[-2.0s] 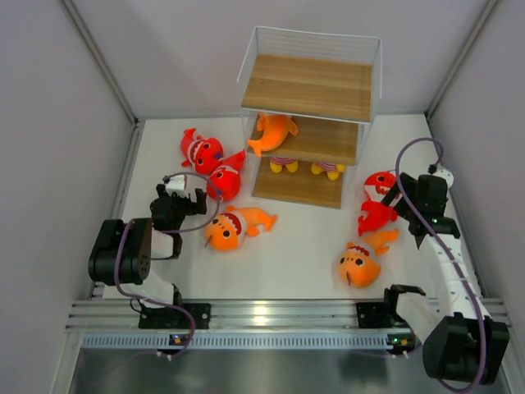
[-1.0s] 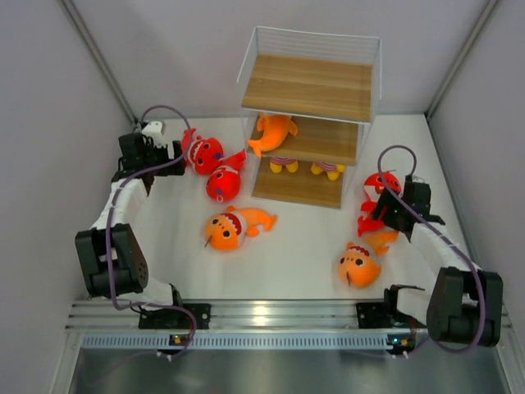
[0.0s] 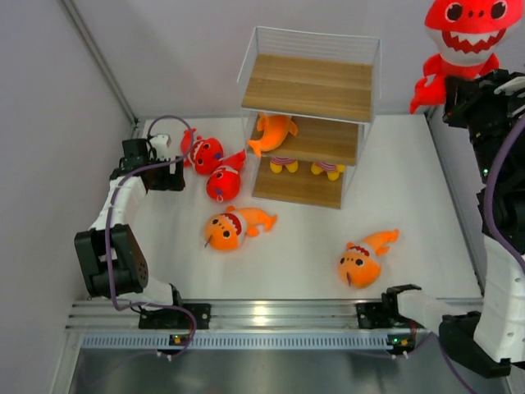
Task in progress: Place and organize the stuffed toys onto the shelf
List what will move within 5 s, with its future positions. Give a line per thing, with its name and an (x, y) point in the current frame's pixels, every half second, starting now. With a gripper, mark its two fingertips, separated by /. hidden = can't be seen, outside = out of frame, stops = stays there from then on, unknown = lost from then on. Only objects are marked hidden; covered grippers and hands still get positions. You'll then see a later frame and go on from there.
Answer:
red shark plush: (465, 43) (350, 35) (338, 51) (337, 71) (339, 71) (348, 69) stops
red shark plush: (225, 178) (225, 178) (225, 178) (225, 178) (225, 178) (225, 178) (225, 178) (222, 174) (211, 160) (200, 146) (223, 199)
robot's left gripper: (160, 183)/(184, 184) (166, 183)/(189, 185) (166, 183)/(190, 185) (166, 183)/(190, 185) (166, 183)/(190, 185) (166, 183)/(190, 185) (167, 184)/(190, 186) (198, 178)/(219, 189) (220, 184)/(220, 184) (179, 152)/(180, 153) (203, 222)/(204, 224)
robot's right gripper: (449, 75)/(450, 75) (332, 63)/(333, 63) (339, 80)/(350, 80) (339, 73)/(357, 74) (316, 48)/(352, 38) (319, 48)/(344, 35) (327, 47)/(352, 37) (289, 61)/(324, 42) (316, 54)/(362, 39) (266, 131)/(288, 93) (296, 206)/(298, 162)

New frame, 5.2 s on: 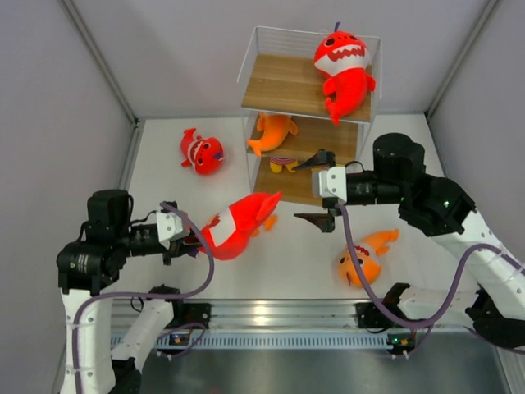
red shark plush: (235, 226) (234, 223) (232, 224) (245, 189) (302, 79) (305, 61) (297, 66) (294, 73) stops
robot's left gripper: (211, 237)/(211, 239) (213, 234)/(213, 236) (214, 235)/(214, 236) (201, 211)/(212, 242) (174, 202)/(198, 225) (178, 206)/(200, 228) (179, 208)/(201, 230) stops
robot's right gripper: (293, 214)/(291, 171) (271, 232)/(261, 194) (259, 214)/(254, 196) (269, 193)/(268, 189) (337, 87)/(342, 84) (319, 77)/(323, 75) (305, 82)/(313, 77) (278, 106)/(312, 79) (316, 89)/(350, 66) (321, 74)/(352, 59) (332, 69)/(337, 67)

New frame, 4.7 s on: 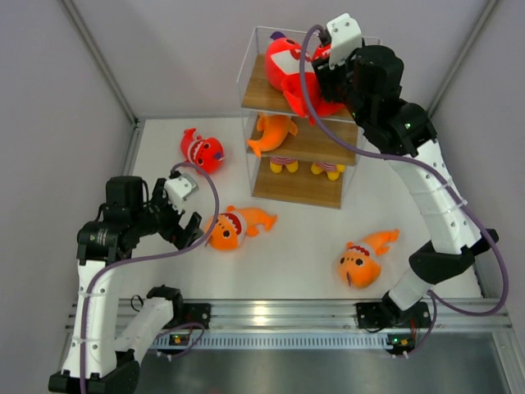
red shark plush: (338, 70) (338, 71) (354, 71) stops
red shark plush: (294, 74) (292, 74) (294, 78) (294, 78) (294, 78) (295, 78) (295, 77) (294, 76) (302, 71) (314, 75) (313, 72)
robot's right gripper: (324, 75)/(342, 65) (335, 68)/(338, 66) (348, 65)/(351, 63) (336, 78)/(356, 55) (319, 44)/(354, 22) (296, 61)/(317, 48) (292, 67)/(311, 55) (292, 67)/(299, 63) (304, 55)/(305, 53) (305, 65)/(306, 64) (301, 62)/(302, 60)

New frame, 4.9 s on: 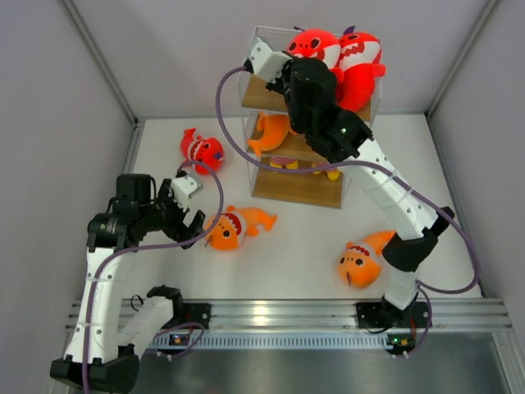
red shark plush: (203, 153) (203, 153) (203, 153) (203, 153) (204, 153) (206, 155) (184, 146) (174, 127) (188, 145) (195, 144) (252, 197)
robot's left gripper: (185, 211)/(205, 232) (185, 211)/(205, 233) (185, 211)/(206, 232) (172, 199)/(197, 213) (177, 148)/(200, 155) (208, 156)/(212, 158) (182, 146)/(182, 146) (173, 143)/(173, 143) (187, 158)/(187, 158) (179, 151)/(197, 167) (186, 171)/(205, 189)
robot's right gripper: (302, 61)/(303, 59) (293, 69)/(312, 47) (287, 69)/(319, 39) (299, 71)/(340, 43) (342, 78)/(394, 52) (331, 93)/(378, 66) (313, 114)/(352, 79) (245, 156)/(266, 110) (193, 183)/(206, 138) (199, 156)/(200, 153) (281, 200)/(281, 196)

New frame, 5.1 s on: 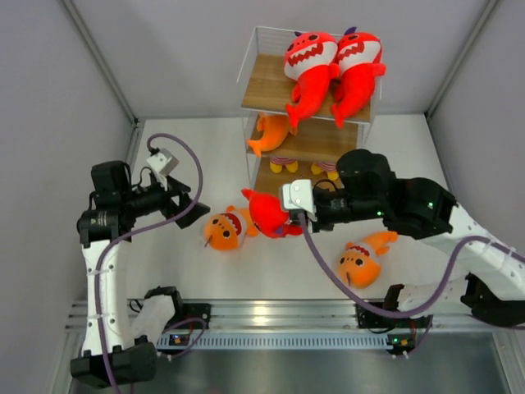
red shark plush: (270, 214) (237, 222) (227, 221) (214, 204) (185, 177) (174, 169) (174, 170) (182, 167) (218, 149) (262, 93) (278, 63)
robot's left gripper: (191, 188)/(209, 207) (206, 211)/(212, 243) (210, 196)/(213, 233) (216, 219)/(216, 220) (174, 175)/(175, 176) (166, 170)/(168, 171) (168, 172)/(169, 173) (166, 170)/(171, 174) (151, 166)/(164, 168) (152, 173)/(166, 175) (153, 173)/(166, 176)
robot's right gripper: (284, 219)/(284, 215) (244, 223)/(243, 220) (234, 223)/(233, 220) (231, 222)/(228, 213) (260, 197)/(264, 167) (208, 214)/(200, 208) (182, 210)/(174, 208) (175, 203)/(175, 203) (206, 177)/(206, 177) (234, 116)/(233, 115) (246, 97)/(245, 96)

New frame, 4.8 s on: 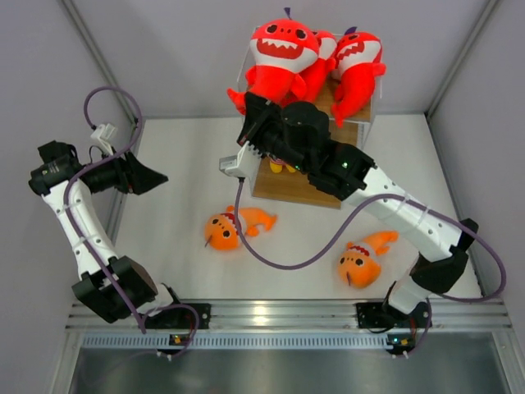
red shark plush: (278, 66) (277, 58) (276, 39) (275, 40) (274, 48) (273, 54) (273, 55) (273, 56) (272, 57) (272, 58) (272, 62)
robot's right gripper: (246, 97)/(246, 96) (248, 94)/(248, 94) (244, 68)/(243, 68) (240, 76)/(240, 75) (256, 89)/(255, 88) (266, 99)/(256, 86) (267, 104)/(249, 82) (272, 110)/(254, 87) (263, 51)/(293, 3) (237, 27)/(257, 5) (266, 31)/(280, 22)

